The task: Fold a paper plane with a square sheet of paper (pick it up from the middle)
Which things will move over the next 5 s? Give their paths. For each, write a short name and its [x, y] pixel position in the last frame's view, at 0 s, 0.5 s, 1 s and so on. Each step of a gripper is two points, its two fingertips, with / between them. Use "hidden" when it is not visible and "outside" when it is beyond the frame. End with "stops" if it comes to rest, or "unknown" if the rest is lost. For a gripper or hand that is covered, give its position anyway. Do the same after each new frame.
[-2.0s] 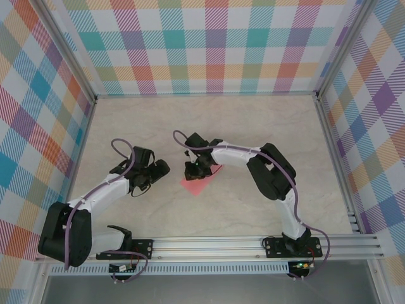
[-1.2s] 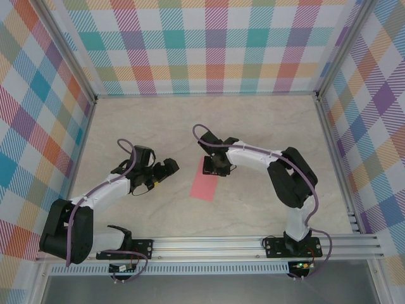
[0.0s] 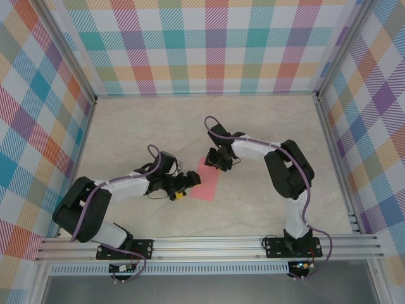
robot's left gripper: [186, 193]/[200, 184] [189, 195]/[203, 186] [191, 195]/[205, 188] [196, 191]/[206, 186] [203, 182]/[212, 177] [204, 181]/[213, 176] [202, 179]/[209, 176] [202, 179]/[207, 176] [205, 178]/[210, 176] stops
robot's right gripper: [209, 165]/[217, 168] [210, 166]/[217, 168] [209, 166]/[217, 169] [209, 166]/[217, 169] [210, 166]/[216, 169] [208, 165]/[213, 168] [214, 173]/[219, 176] [212, 179]/[214, 180] stops

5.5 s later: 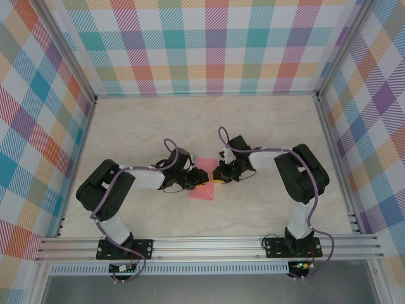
robot's right gripper: [212, 180]/[213, 181] [212, 180]/[213, 181] [212, 180]/[214, 181] [215, 183]/[217, 183] [206, 193]/[207, 193] [206, 196]/[207, 196] [209, 197]/[210, 197] [206, 196]/[207, 196] [209, 199]/[210, 199] [209, 200]/[210, 200] [206, 193]/[207, 193]

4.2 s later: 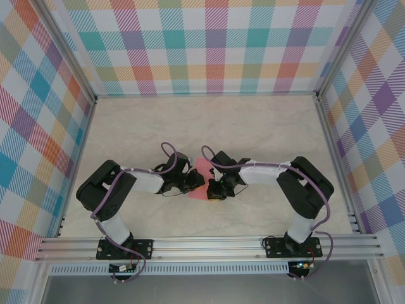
robot's left gripper: [204, 184]/[205, 184] [204, 184]/[205, 184] [204, 184]/[205, 184] [203, 183]/[204, 183] [196, 179]/[197, 178] [190, 168]/[192, 167] [198, 180]/[199, 180] stops
robot's right gripper: [209, 199]/[210, 199] [209, 199]/[210, 199] [207, 196]/[208, 196] [208, 197]/[208, 197] [208, 197]/[209, 197] [208, 197]/[209, 197] [208, 197]/[209, 197] [209, 196]/[210, 196] [203, 190]/[204, 190] [201, 189]/[202, 189] [208, 197]/[209, 197]

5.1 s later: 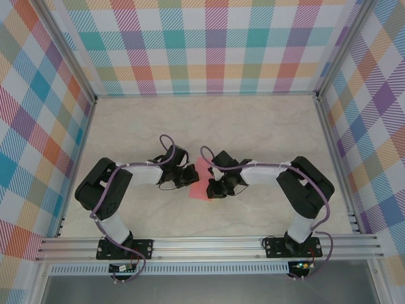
robot's left gripper: [198, 180]/[198, 180] [198, 180]/[198, 180] [200, 178]/[200, 178] [196, 172]/[201, 170] [191, 178]/[198, 174] [190, 179]/[197, 175] [193, 179]/[200, 175] [197, 182]/[203, 178] [200, 181]/[205, 178] [203, 179]/[206, 177] [204, 175]/[204, 175]
robot's right gripper: [209, 198]/[209, 198] [212, 201]/[212, 201] [208, 182]/[210, 182] [212, 174]/[219, 175] [208, 176]/[215, 178] [211, 180]/[219, 181] [211, 180]/[215, 180] [213, 179]/[215, 179] [215, 179]/[216, 179] [215, 180]/[217, 180] [219, 169]/[233, 173]

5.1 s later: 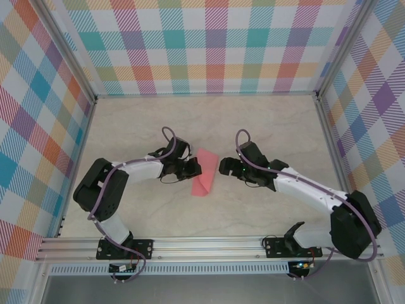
pink folded paper: [204, 172] [178, 154] [164, 151] [172, 154] [183, 158] [188, 163] [188, 164] [189, 164] [197, 172] [202, 177] [202, 176]
robot's left gripper: [201, 173]/[201, 173] [184, 152]/[184, 152] [173, 150]/[173, 150] [184, 161]/[184, 162] [190, 162]/[201, 165] [176, 157]/[194, 154] [182, 164]/[191, 161] [180, 162]/[189, 159] [191, 177]/[201, 173] [193, 169]/[200, 167] [192, 171]/[198, 169]
robot's right gripper: [223, 167]/[242, 172] [241, 167]/[263, 173] [246, 172]/[268, 179] [249, 172]/[271, 181] [250, 173]/[272, 182] [237, 167]/[258, 174] [227, 168]/[247, 175] [226, 170]/[247, 177] [226, 173]/[246, 181] [218, 178]/[230, 184] [212, 184]/[221, 189]

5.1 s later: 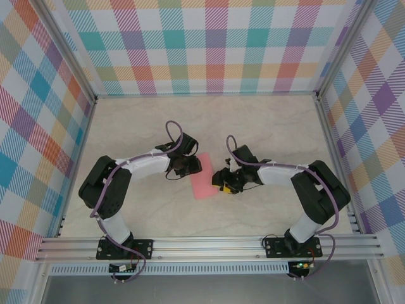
robot's left gripper: [192, 171]/[198, 169] [193, 171]/[199, 169] [202, 174]/[207, 173] [200, 174]/[203, 174] [198, 176]/[202, 176] [198, 178]/[201, 178] [198, 178]/[201, 178] [201, 181]/[203, 181] [201, 186]/[202, 186] [199, 178]/[200, 178] [195, 174]/[196, 173]
robot's right gripper: [212, 185]/[220, 189] [213, 189]/[215, 190] [221, 192]/[221, 192] [220, 194]/[220, 194] [216, 188]/[216, 188] [217, 190]/[218, 191] [216, 188]/[217, 189] [218, 191]/[219, 192] [216, 190]/[217, 190] [210, 185]/[211, 185] [205, 182]/[206, 183]

